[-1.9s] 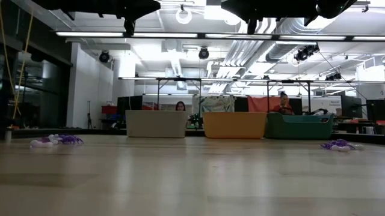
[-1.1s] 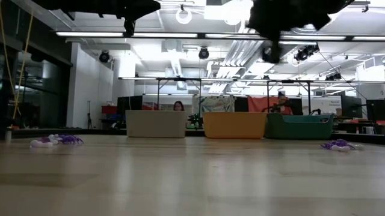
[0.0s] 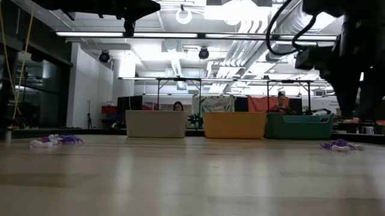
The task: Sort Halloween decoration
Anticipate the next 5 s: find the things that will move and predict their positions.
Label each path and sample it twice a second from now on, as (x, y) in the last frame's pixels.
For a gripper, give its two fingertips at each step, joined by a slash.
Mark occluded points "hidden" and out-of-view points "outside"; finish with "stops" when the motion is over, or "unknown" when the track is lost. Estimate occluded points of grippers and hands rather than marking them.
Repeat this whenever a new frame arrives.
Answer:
purple toy spider: (340, 143) (340, 143) (342, 135) (344, 127) (312, 105) (259, 72) (226, 52) (223, 50) stops
purple spinning top: (344, 144) (344, 144) hidden hidden hidden hidden (225, 58) (222, 56) stops
robot's left gripper: (160, 8)/(160, 8) (160, 8)/(160, 8) (160, 8)/(160, 8) (160, 9)/(160, 9) (161, 13)/(161, 13) (188, 11)/(188, 11) (211, 28)/(208, 29) (218, 36)/(214, 40) (225, 47)/(221, 53) (222, 43)/(220, 47) (220, 44)/(218, 47)
robot's right gripper: (346, 120)/(361, 122) (341, 144)/(360, 146) (339, 151)/(356, 152) (353, 148)/(354, 148) (323, 86)/(323, 86) (245, 69)/(245, 69) (225, 61)/(225, 61) stops

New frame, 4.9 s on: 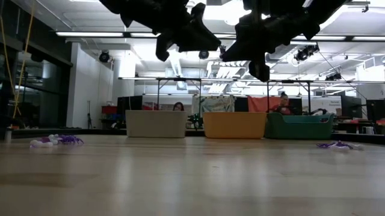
robot's left gripper: (220, 44)/(218, 47) (221, 43)/(218, 45) (221, 42)/(219, 45) (220, 42)/(220, 43) (221, 41)/(221, 41) (212, 35)/(212, 35) (216, 39)/(215, 39) (219, 40)/(216, 42) (216, 44)/(213, 45) (223, 40)/(220, 42) (224, 46)/(223, 47)

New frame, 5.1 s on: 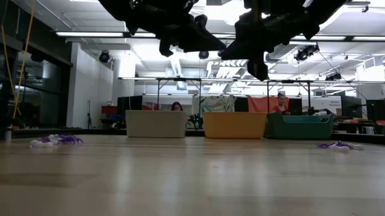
purple toy spider: (224, 48) (225, 47) (213, 51) (182, 67) (160, 82) hidden hidden hidden hidden hidden hidden
purple spinning top: (221, 55) (209, 111) (217, 138) (234, 142) (239, 143) stops
robot's left gripper: (223, 47)/(223, 47) (223, 48)/(223, 48) (219, 49)/(219, 49) (175, 66)/(175, 66) (157, 78)/(157, 78) (153, 107)/(153, 107) (159, 120)/(159, 120) (152, 124)/(153, 124) (154, 113)/(160, 111) (168, 45)/(172, 41) (154, 22)/(158, 14)
robot's right gripper: (222, 58)/(222, 58) (223, 54)/(223, 56) (224, 55)/(225, 59) (226, 68)/(227, 72) (225, 76)/(227, 79) (225, 78)/(227, 80) (225, 78)/(227, 80) (226, 79)/(228, 81) (226, 78)/(228, 81) (243, 76)/(243, 80) (251, 112)/(242, 112)

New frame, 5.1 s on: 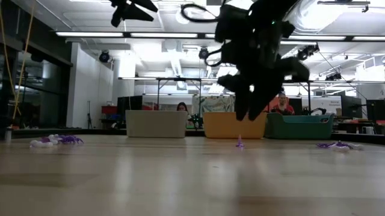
purple spinning top: (239, 143) (239, 143) (249, 130) (259, 115) (275, 92) (235, 73) hidden hidden hidden hidden hidden
robot's left gripper: (153, 20)/(157, 13) (152, 20)/(156, 13) (152, 21)/(156, 14) (149, 15)/(153, 9) (154, 14)/(157, 8) (156, 8)/(159, 1) (156, 8)/(159, 1) (156, 8)/(159, 1) (156, 8)/(159, 1) (157, 6)/outside (182, 13)/(185, 4)
robot's right gripper: (250, 120)/(240, 120) (246, 142)/(236, 141) (242, 145)/(237, 144) (265, 113)/(265, 113) (269, 95)/(269, 95) (235, 74)/(235, 74) (240, 122)/(241, 122) (239, 126)/(240, 126) (236, 125)/(243, 126) (226, 82)/(232, 85) (238, 60)/(241, 68)

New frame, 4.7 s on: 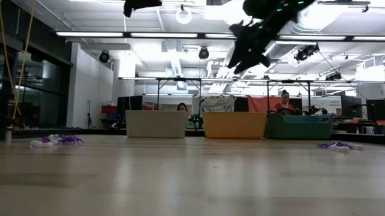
purple spinning top: (339, 145) (339, 145) (339, 145) (340, 144) (341, 144) (335, 143) (334, 143) (334, 143) (333, 144) (331, 144) (334, 144)
robot's left gripper: (162, 4)/outside (199, 21)/(201, 12) (197, 1)/outside outside outside stops
robot's right gripper: (229, 69)/(235, 73) (256, 64)/(257, 72) (341, 105)/(324, 108) (354, 140)/(334, 140) (347, 148)/(338, 147) (309, 129)/(307, 129) (354, 134)/(351, 134) (347, 141)/(333, 140) (336, 143)/(329, 143) (333, 143)/(328, 143) (338, 143)/(333, 143)

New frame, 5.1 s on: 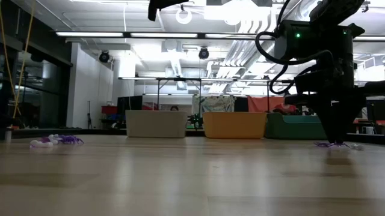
purple spinning top: (335, 144) (334, 144) (258, 78) (209, 23) (197, 4) (196, 2) (200, 18) (219, 79) hidden hidden hidden
robot's left gripper: outside outside outside outside (172, 7)/outside (169, 3)/outside (169, 3)/outside (169, 4)/outside stops
robot's right gripper: (338, 143)/(334, 143) (334, 144)/(333, 144) (255, 78)/(255, 78) (202, 24)/(202, 24) outside outside (197, 16)/(197, 16) (218, 75)/(218, 75) (227, 122)/(227, 122) (231, 122)/(234, 123) (221, 89)/(229, 95)

